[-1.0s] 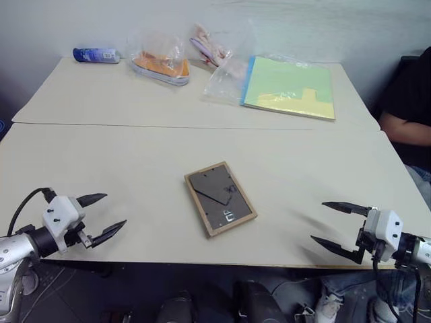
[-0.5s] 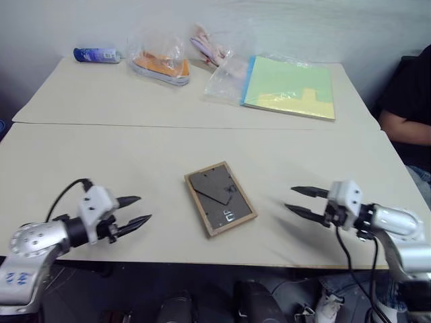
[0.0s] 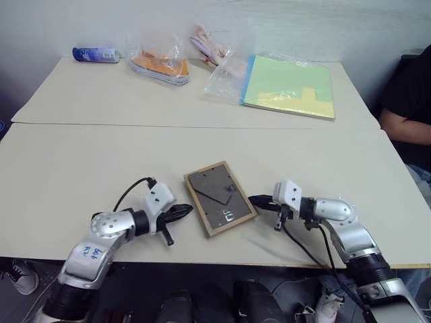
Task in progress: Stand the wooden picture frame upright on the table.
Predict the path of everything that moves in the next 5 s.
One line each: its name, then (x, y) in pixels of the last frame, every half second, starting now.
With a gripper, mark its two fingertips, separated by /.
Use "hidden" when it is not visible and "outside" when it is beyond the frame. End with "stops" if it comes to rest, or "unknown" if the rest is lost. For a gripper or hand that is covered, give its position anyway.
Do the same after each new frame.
wooden picture frame: (221, 199) (220, 199) (220, 198) (219, 193) (215, 178) (217, 174) (220, 178) (222, 183) (222, 188) (220, 181) (233, 161)
left gripper: (192, 207)/(193, 209) (191, 200)/(192, 202) (201, 212)/(203, 211) (210, 216)/(213, 213) (206, 204)/(209, 202) (207, 201)/(210, 201) (209, 204)/(213, 203) (210, 205)/(213, 204) (208, 206)/(211, 204) (191, 185)/(193, 177) (149, 155)/(157, 162)
right gripper: (248, 197)/(249, 199) (248, 211)/(248, 212) (247, 210)/(247, 212) (245, 205)/(245, 210) (250, 178)/(245, 195) (226, 166)/(220, 190) (234, 164)/(225, 198) (248, 157)/(243, 191) (241, 164)/(241, 184) (239, 162)/(239, 178) (241, 164)/(237, 176)

